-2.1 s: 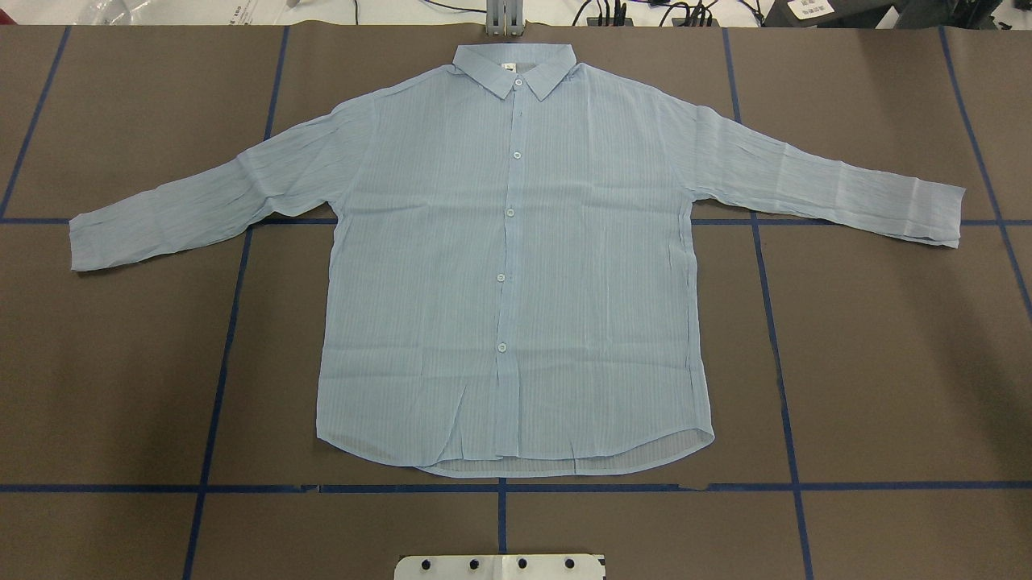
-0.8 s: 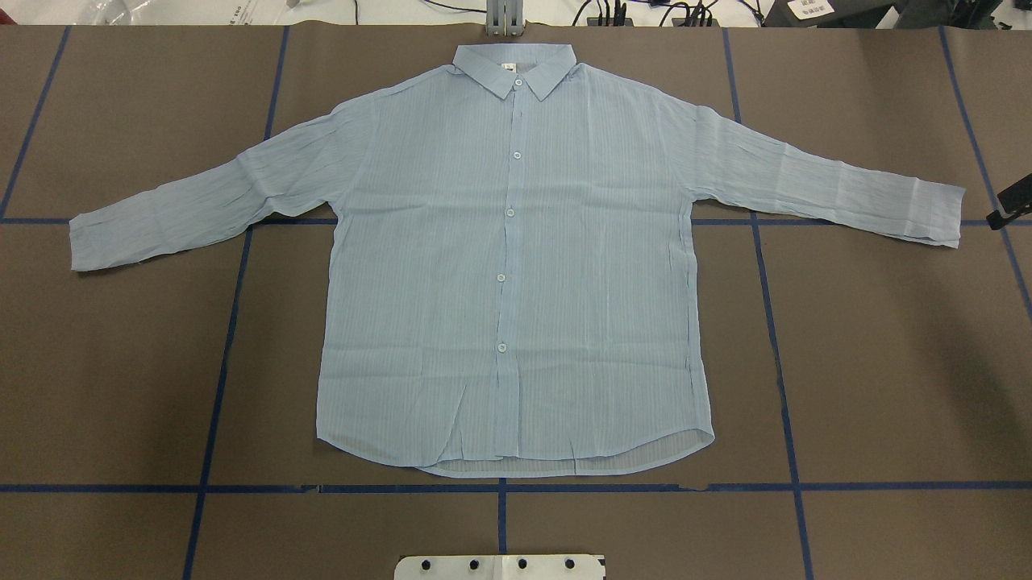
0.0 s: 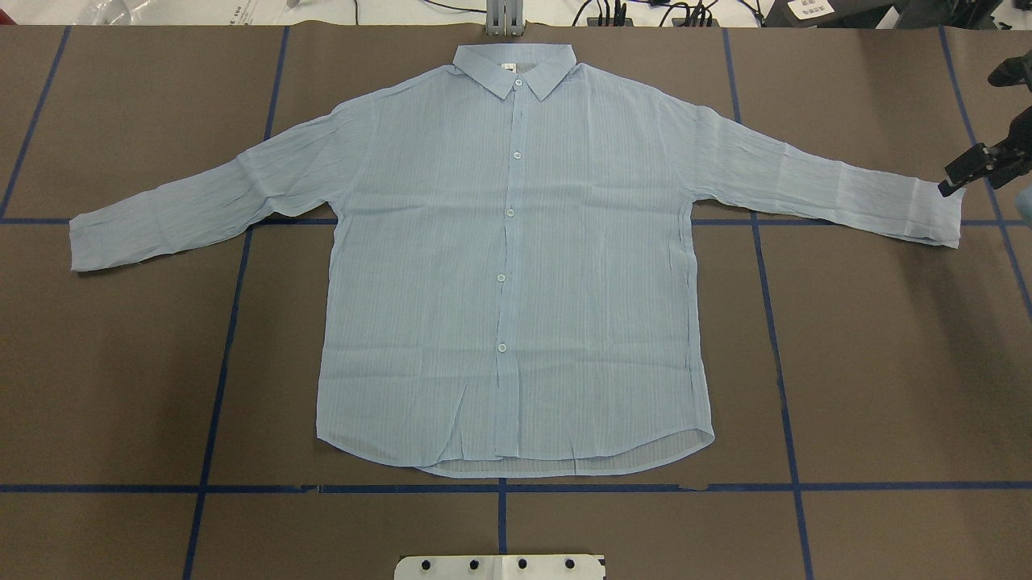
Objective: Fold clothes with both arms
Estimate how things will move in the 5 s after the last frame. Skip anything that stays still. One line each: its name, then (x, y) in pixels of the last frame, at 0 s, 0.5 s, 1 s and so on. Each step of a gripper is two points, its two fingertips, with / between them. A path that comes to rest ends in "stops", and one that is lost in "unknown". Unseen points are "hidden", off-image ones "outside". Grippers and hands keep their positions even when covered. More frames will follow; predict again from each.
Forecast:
light blue button-up shirt: (514, 258) (514, 258) (514, 258) (514, 258) (514, 258) (514, 258) (514, 258) (513, 258) (506, 258) (496, 259) (487, 262)
robot's right gripper: (944, 191)/(991, 183) (945, 188)/(988, 174) (940, 188)/(981, 173) (944, 197)/(982, 184) (949, 200)/(975, 192) (952, 198)/(974, 190) (960, 193)/(960, 193) (933, 182)/(933, 182) (854, 175)/(854, 175) (707, 156)/(707, 156) (560, 133)/(560, 133)

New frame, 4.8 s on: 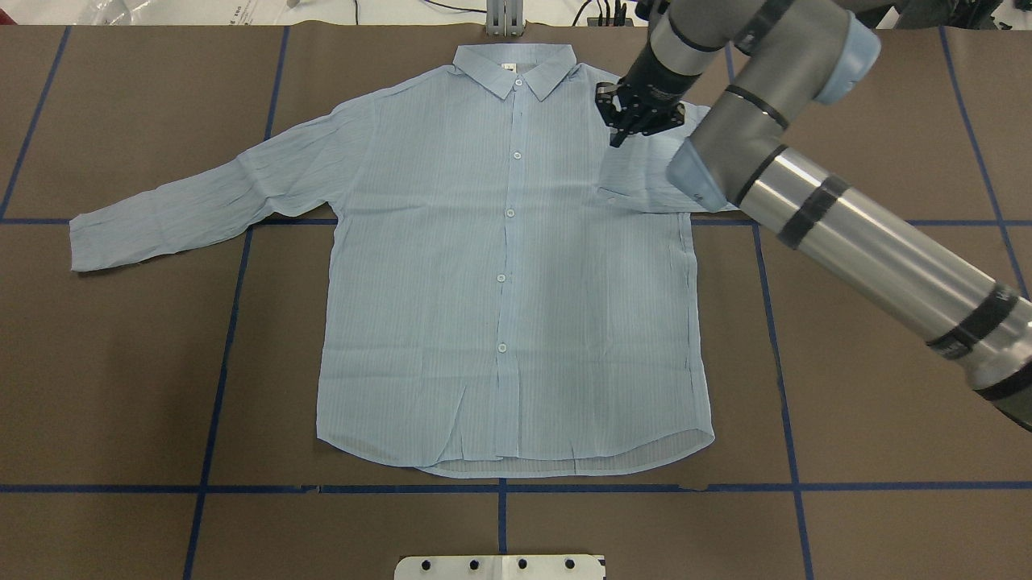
robot's left gripper: outside outside outside outside outside outside outside/(21, 171) (34, 223)/(82, 217) (52, 270)/(93, 264) (62, 277)/(91, 273) (62, 277)/(91, 273)
robot's right gripper: (613, 141)/(613, 141) (495, 127)/(495, 127) (437, 133)/(437, 133) (419, 132)/(419, 132) (414, 136)/(415, 137) (383, 126)/(416, 139) (431, 139)/(462, 154) (507, 160)/(536, 174) (523, 167)/(552, 181) stops

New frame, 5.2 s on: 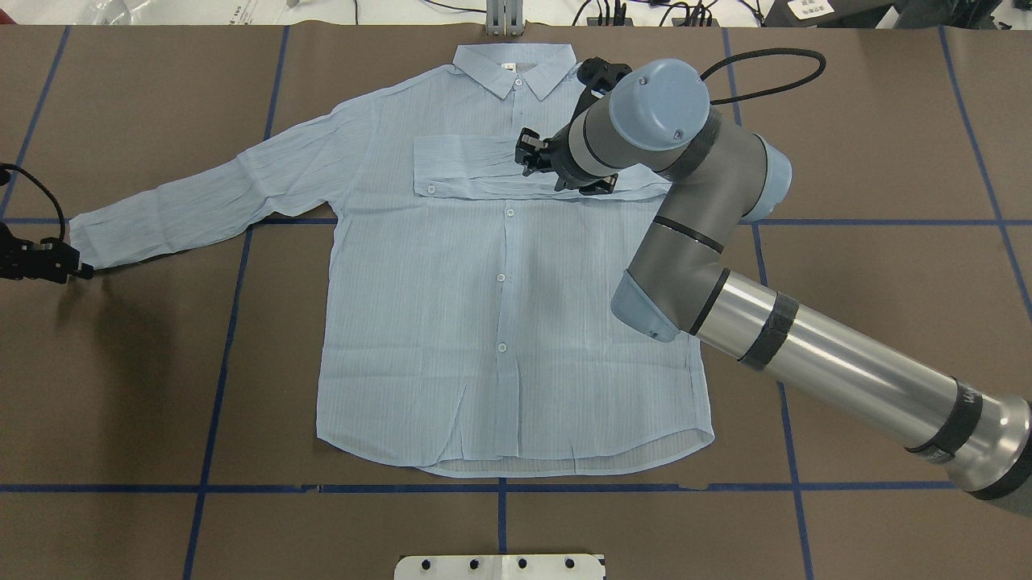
light blue button-up shirt: (479, 266) (479, 266) (479, 266) (479, 266) (479, 266) (479, 266) (479, 266) (482, 266) (496, 267) (504, 269) (508, 271)
robot's left gripper: (65, 277)/(90, 273) (66, 276)/(90, 273) (66, 270)/(91, 267) (64, 271)/(88, 267) (64, 271)/(87, 268) (66, 272)/(86, 269) (75, 271)/(79, 270) (100, 255)/(100, 255) (240, 143)/(240, 143) (429, 113)/(430, 113) (561, 120)/(561, 120)
robot's right gripper: (527, 170)/(556, 184) (528, 172)/(558, 186) (528, 174)/(558, 188) (530, 175)/(559, 189) (530, 176)/(559, 190) (532, 178)/(561, 191) (534, 179)/(563, 192) (536, 178)/(565, 191) (596, 169)/(625, 183) (693, 162)/(721, 175) (735, 169)/(763, 182)

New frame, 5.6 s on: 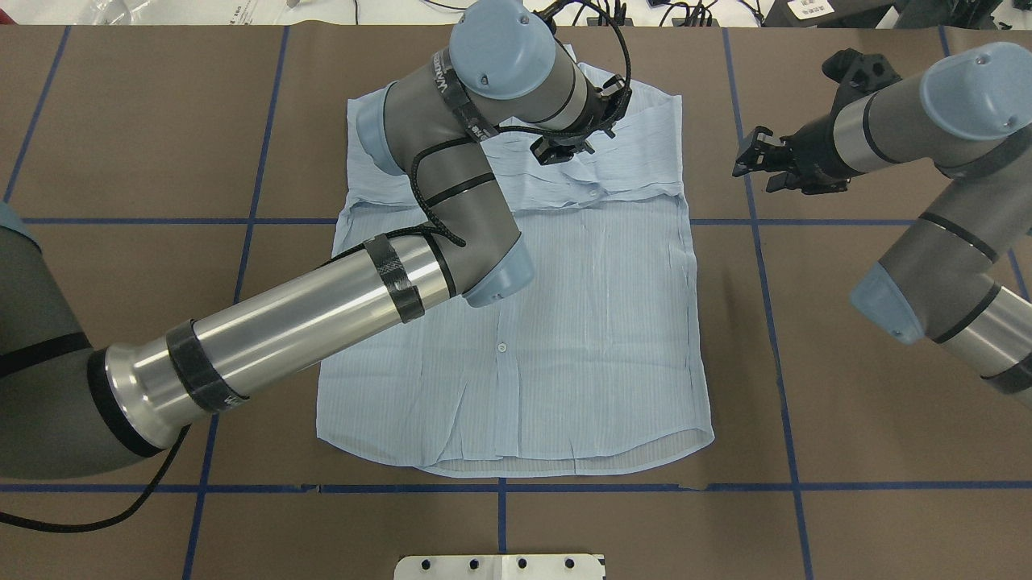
robot's left gripper: (596, 143)/(604, 138) (591, 150)/(639, 113) (506, 187)/(548, 154) (465, 205)/(507, 175) (457, 209)/(504, 176) (453, 215)/(499, 182) (449, 219)/(495, 187) (447, 220)/(493, 188) (419, 275)/(465, 244) (348, 401)/(397, 376) (316, 439)/(364, 416)
robot's right gripper: (736, 170)/(767, 184) (716, 186)/(751, 202) (656, 290)/(694, 311) (673, 388)/(711, 412) (689, 409)/(727, 433) (689, 415)/(726, 438) (691, 421)/(720, 439) (705, 428)/(708, 430) (714, 430)/(714, 430) (731, 435)/(731, 435) (735, 435)/(735, 435)

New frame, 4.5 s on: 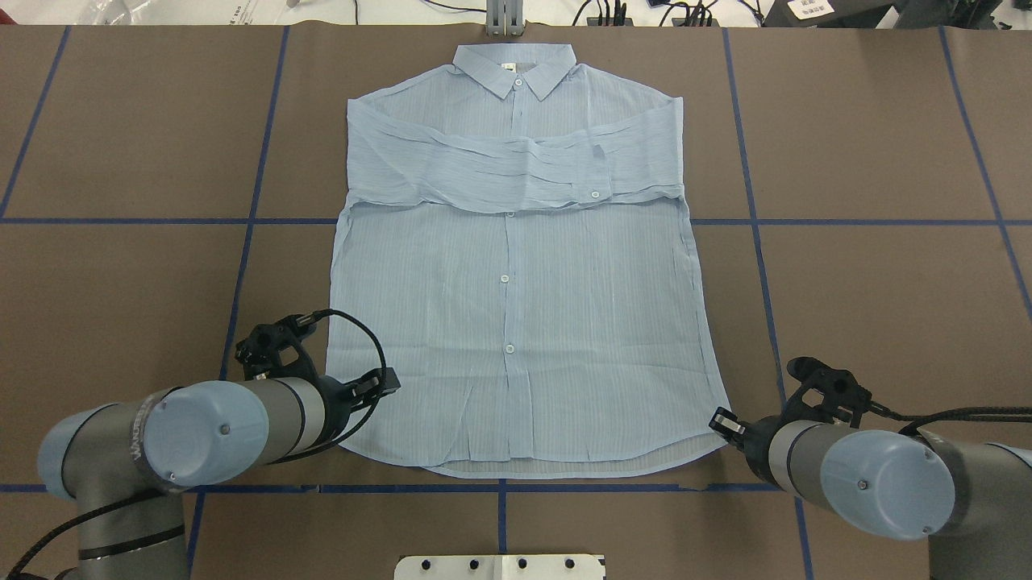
light blue button-up shirt: (518, 275) (518, 275) (519, 275) (519, 276) (524, 295) (530, 320) (528, 305) (526, 256) (523, 221) (522, 212) (521, 207)
robot's left gripper: (344, 405)/(393, 381) (315, 440)/(363, 417) (316, 446)/(359, 424) (340, 441)/(340, 441) (332, 460)/(332, 460) (349, 496)/(349, 496) (350, 401)/(350, 401) (327, 293)/(327, 293) (323, 229)/(323, 229) (339, 171)/(339, 171) (346, 145)/(346, 145)
robot's right gripper: (731, 435)/(731, 435) (735, 435)/(735, 435) (736, 435)/(736, 435) (735, 434)/(735, 434) (748, 447)/(748, 447) (761, 477)/(761, 477) (745, 382)/(745, 382) (762, 282)/(762, 282) (741, 203)/(741, 203) (712, 160)/(712, 160) (701, 133)/(701, 133)

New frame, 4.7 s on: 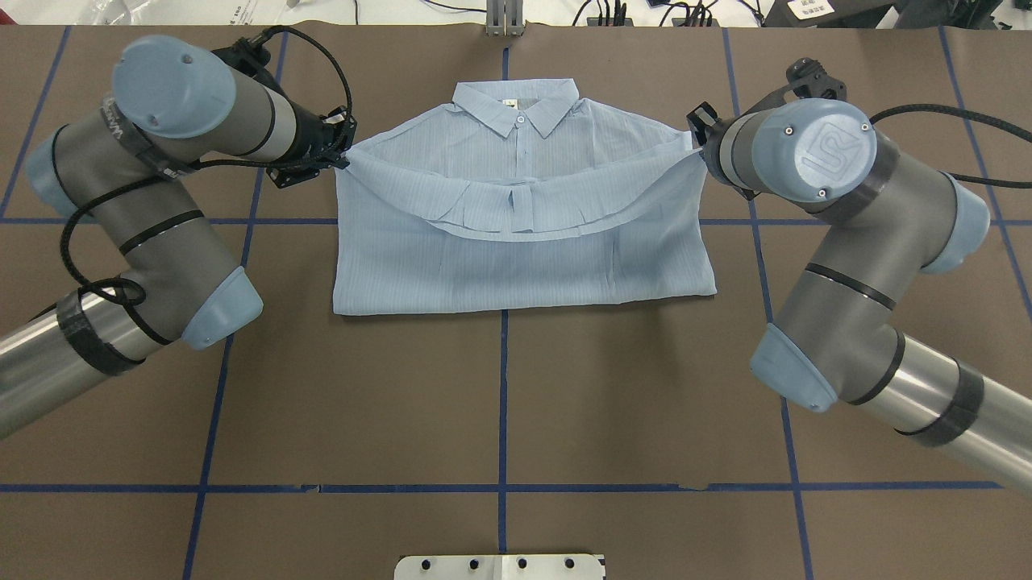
robot's left gripper: (342, 160)/(342, 160) (351, 141)/(351, 141) (351, 139)/(351, 139) (349, 140)/(349, 140) (343, 145)/(354, 136) (344, 140)/(357, 129) (344, 138)/(357, 127) (343, 139)/(356, 127) stops
robot's right gripper: (707, 152)/(707, 152) (700, 124)/(700, 124) (688, 115)/(688, 115) (685, 119)/(685, 119) (686, 122)/(687, 123) (670, 117)/(682, 135) (681, 195)/(698, 215) (696, 239)/(716, 262) (699, 249)/(731, 283) (695, 264)/(727, 296) (696, 269)/(722, 295)

